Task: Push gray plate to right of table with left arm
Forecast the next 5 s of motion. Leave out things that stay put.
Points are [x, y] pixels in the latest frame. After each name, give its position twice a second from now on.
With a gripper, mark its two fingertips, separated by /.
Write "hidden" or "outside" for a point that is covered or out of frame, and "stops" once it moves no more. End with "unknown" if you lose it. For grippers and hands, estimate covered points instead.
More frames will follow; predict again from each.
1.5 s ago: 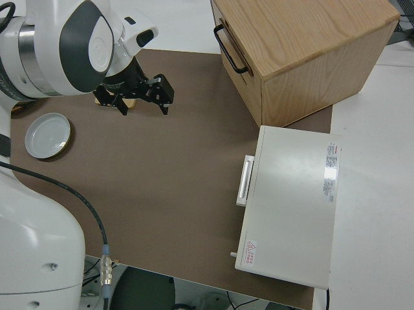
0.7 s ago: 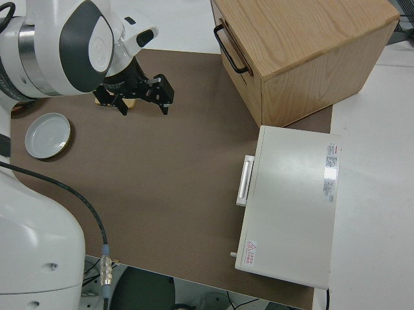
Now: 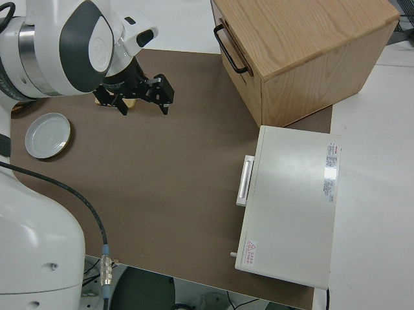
left gripper: outside outside outside outside outside [23, 138]/[3, 143] [28, 139]/[7, 143] [34, 140]/[14, 144] [35, 141]/[20, 144] [33, 141]/[26, 144] [36, 143]/[34, 145]

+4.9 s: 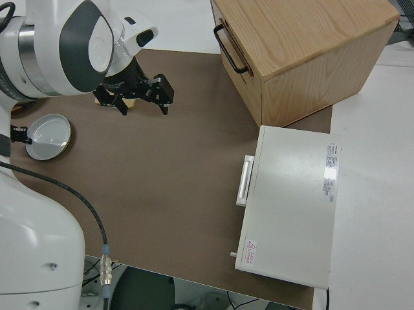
gray plate: [49, 137] [65, 140] [82, 144] [99, 148] [117, 154] [135, 160] [148, 165] [155, 169] [160, 172] stops
left gripper: [32, 141]/[30, 143] [47, 146]/[45, 148] [62, 151]/[60, 153] [78, 156]/[76, 158] [96, 163]/[94, 164] [115, 170]/[113, 171] [129, 175]/[126, 177] [137, 179]/[133, 181] [142, 179]/[135, 183] [141, 169]/[123, 179] [118, 152]/[93, 163]

